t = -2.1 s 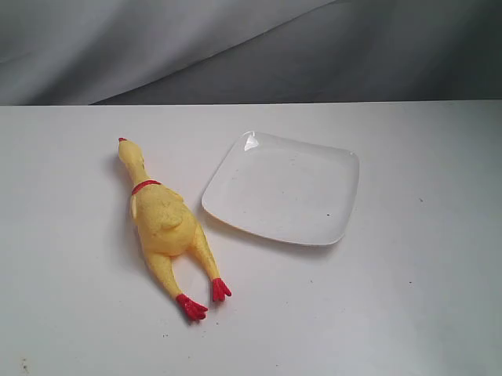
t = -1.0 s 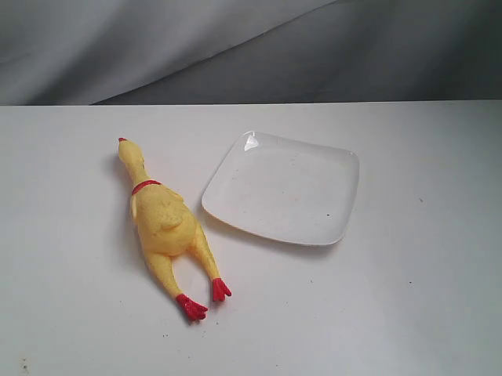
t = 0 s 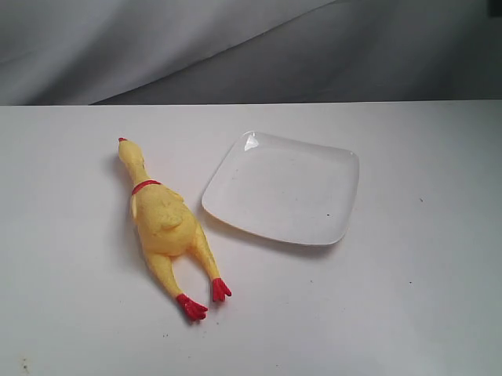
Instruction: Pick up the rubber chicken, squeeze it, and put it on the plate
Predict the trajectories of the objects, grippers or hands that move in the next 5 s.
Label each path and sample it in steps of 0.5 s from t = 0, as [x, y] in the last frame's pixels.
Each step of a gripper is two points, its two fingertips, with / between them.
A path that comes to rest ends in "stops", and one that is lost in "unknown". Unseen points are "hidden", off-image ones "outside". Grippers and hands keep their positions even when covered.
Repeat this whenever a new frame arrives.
yellow rubber chicken: [166, 225] [166, 225] [166, 225] [166, 225] [165, 225] [162, 227] [154, 223] [180, 167] [271, 109] [267, 154] [251, 146]
robot's right gripper: outside [249, 203]/[259, 193] [214, 255]/[237, 230] [187, 259]/[210, 235] [188, 266]/[209, 244] [195, 261]/[205, 250] [195, 245]/[200, 239] [229, 148]/[233, 142] [343, 78]/[347, 73] [333, 122]/[336, 116] [322, 115]/[325, 110]

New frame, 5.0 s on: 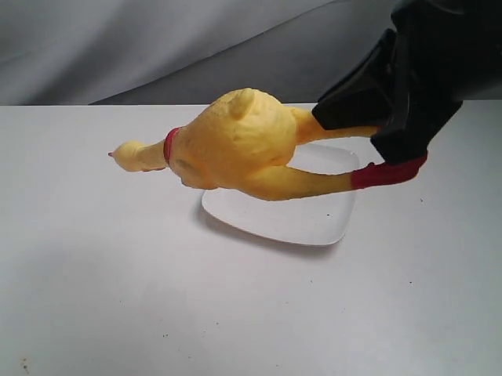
yellow rubber chicken: [251, 146] [289, 91] [275, 100] [275, 99] [276, 99] [278, 98] [286, 99] [281, 94] [280, 101] [263, 111] [262, 111]
robot's left gripper: outside outside [63, 118]/[89, 171] [100, 70]/[125, 151] [154, 86]/[173, 169] [159, 46]/[191, 129] [184, 59]/[212, 129] [192, 57]/[213, 114] [196, 72]/[209, 104] [185, 49]/[223, 128] [191, 73]/[210, 111]
robot's right gripper: [322, 115]/[325, 110] [372, 70]/[375, 66] [361, 80]/[363, 77] [360, 78]/[362, 75] [360, 79]/[362, 77] [360, 79]/[362, 76] [359, 80]/[361, 77] [348, 78]/[350, 76] [343, 78]/[345, 75] [336, 82]/[337, 80] [336, 82]/[337, 80]

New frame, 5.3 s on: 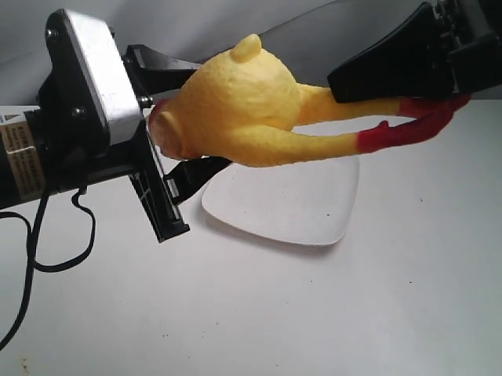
yellow rubber chicken: [261, 111] [260, 105] [261, 104] [260, 105] [261, 102] [267, 100] [282, 80] [282, 120] [292, 162] [297, 183] [299, 183]
robot's left gripper: [178, 60]/[216, 128] [183, 75]/[207, 117] [182, 73]/[209, 118] [174, 70]/[209, 127] [182, 82]/[203, 116] [162, 64]/[220, 137] outside/[111, 3] outside outside outside outside
robot's right gripper: [336, 82]/[338, 80] [337, 83]/[338, 81] [337, 83]/[338, 81] [337, 83]/[338, 81] [337, 83]/[338, 81] [337, 83]/[338, 81] [345, 58]/[347, 56] [316, 98]/[319, 97] [344, 176]/[346, 174] [341, 206]/[360, 196] outside

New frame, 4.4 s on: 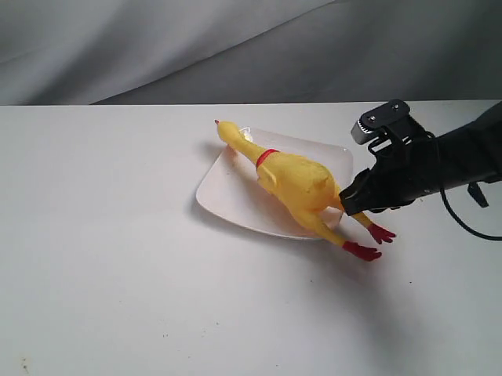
robot's right gripper: [343, 200]/[356, 193] [404, 42]/[404, 42] outside outside outside outside outside outside outside outside outside

